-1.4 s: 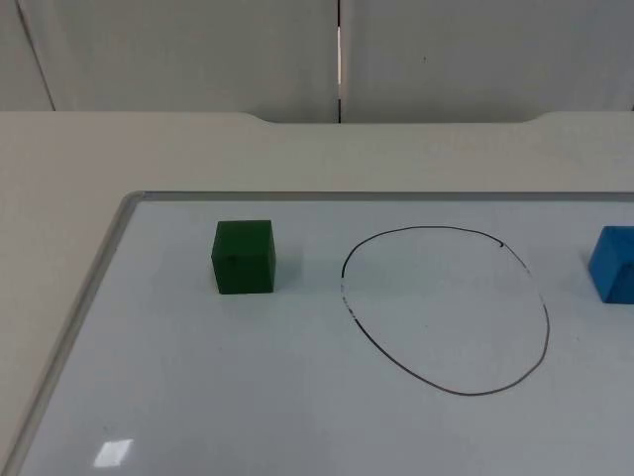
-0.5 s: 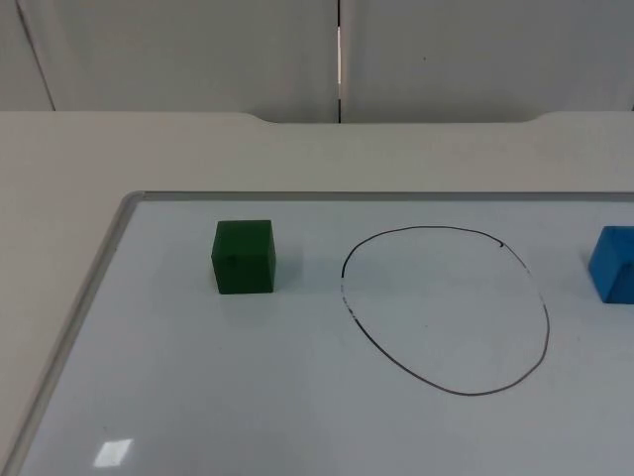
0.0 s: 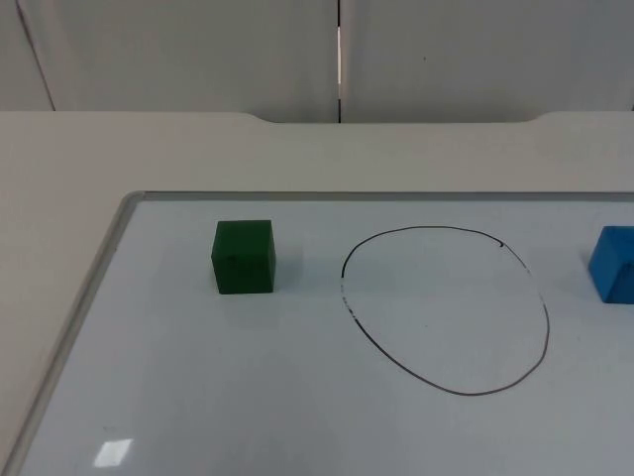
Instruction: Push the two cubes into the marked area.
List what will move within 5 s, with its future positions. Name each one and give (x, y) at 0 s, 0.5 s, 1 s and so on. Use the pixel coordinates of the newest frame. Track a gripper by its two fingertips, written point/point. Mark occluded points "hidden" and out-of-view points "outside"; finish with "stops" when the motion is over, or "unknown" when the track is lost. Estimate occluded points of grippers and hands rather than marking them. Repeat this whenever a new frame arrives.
green cube: (244, 257) (244, 257) (244, 257) (244, 257) (244, 257) (244, 257) (244, 257) (244, 257) (244, 257) (269, 260) (282, 261)
robot's left gripper: outside outside outside/(56, 97) (53, 71)/(97, 44) (142, 126)/(142, 126) (159, 172)/(159, 172) (175, 230)/(175, 230) (196, 243)/(196, 243) (214, 257)/(214, 257) (241, 261)/(241, 261) (244, 262)/(244, 262)

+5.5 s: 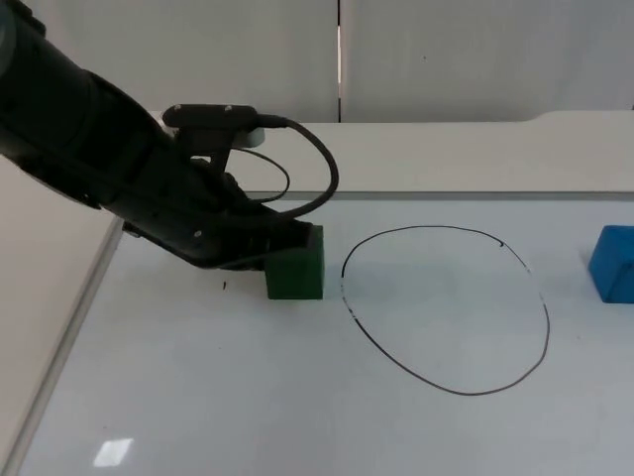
green cube: (294, 262) (302, 263) (320, 265) (336, 268) (346, 269) (356, 271) (372, 275) (386, 278) (394, 279) (401, 280) (404, 281)
robot's left gripper: (264, 261)/(265, 261) (274, 258)/(274, 258) (290, 261)/(290, 261) (303, 267)/(303, 267) (314, 258)/(314, 258) (323, 254)/(323, 254) (338, 260)/(338, 260) (356, 267)/(356, 267) (359, 270)/(359, 270) (366, 268)/(366, 268) (346, 198)/(346, 198)

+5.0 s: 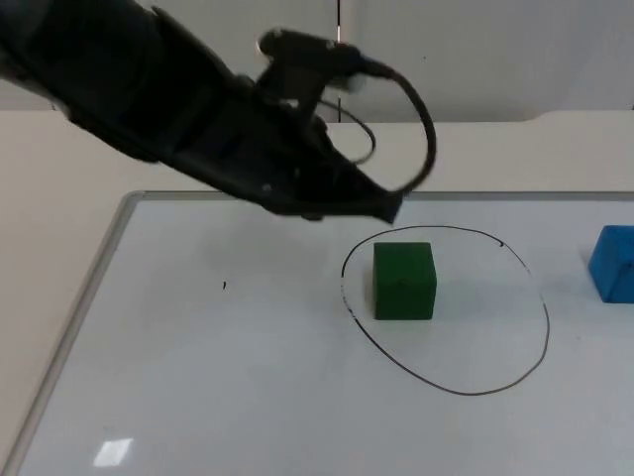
robot's left gripper: (346, 198)/(346, 198) outside outside outside outside outside outside outside outside outside outside

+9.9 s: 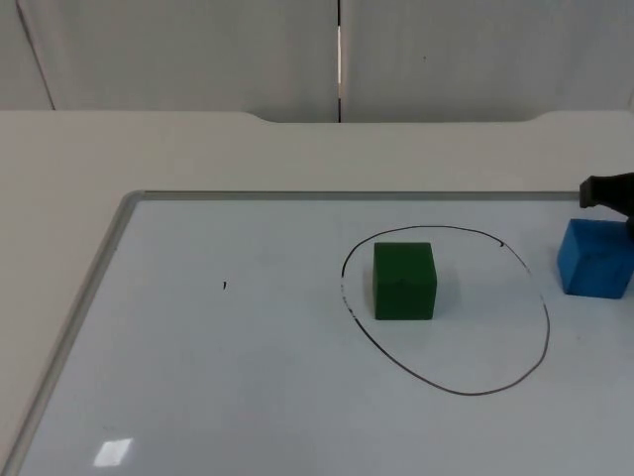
blue cube: (597, 259) (582, 257) (561, 257) (544, 258) (542, 258) (521, 262) (499, 267) (487, 271) stops
robot's right gripper: outside outside outside (619, 216)/(619, 216) (619, 216)/(619, 216) (610, 217)/(610, 217) (576, 218)/(576, 218) (555, 224)/(555, 224) outside outside outside

